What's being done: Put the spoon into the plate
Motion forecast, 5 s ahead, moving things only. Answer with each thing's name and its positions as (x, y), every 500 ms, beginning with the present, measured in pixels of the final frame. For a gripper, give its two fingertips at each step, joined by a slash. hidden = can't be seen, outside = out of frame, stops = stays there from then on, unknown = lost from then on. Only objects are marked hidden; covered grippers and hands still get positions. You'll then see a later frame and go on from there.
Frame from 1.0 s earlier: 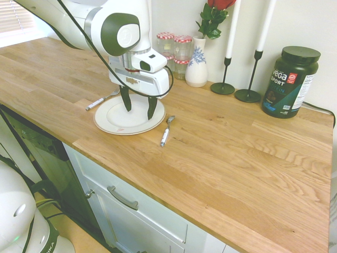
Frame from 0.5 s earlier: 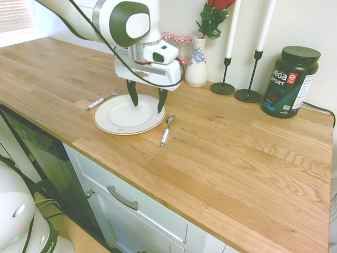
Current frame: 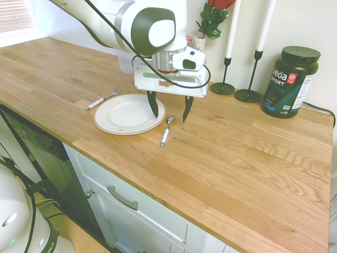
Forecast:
spoon with white handle: (167, 131) (167, 131) (167, 131) (167, 131) (167, 131) (167, 131) (170, 131) (173, 128) (166, 102) (136, 85) (132, 94)
robot gripper: (156, 118)/(183, 122) (157, 129)/(182, 131) (160, 128)/(185, 130) (161, 128)/(187, 131) (158, 133)/(184, 136) (163, 135)/(179, 136) (167, 135)/(173, 137) (168, 133)/(173, 134) (162, 106)/(166, 107) (132, 87)/(135, 89) (127, 95)/(130, 98)

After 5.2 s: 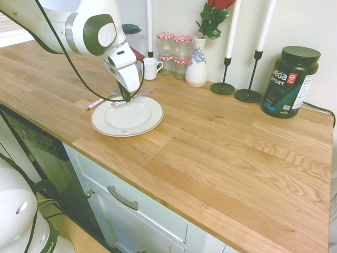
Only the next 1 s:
spoon with white handle: (132, 98) (130, 106) (127, 109)
robot gripper: (126, 99)/(128, 102) (124, 107)/(126, 110) (121, 109)/(123, 113)

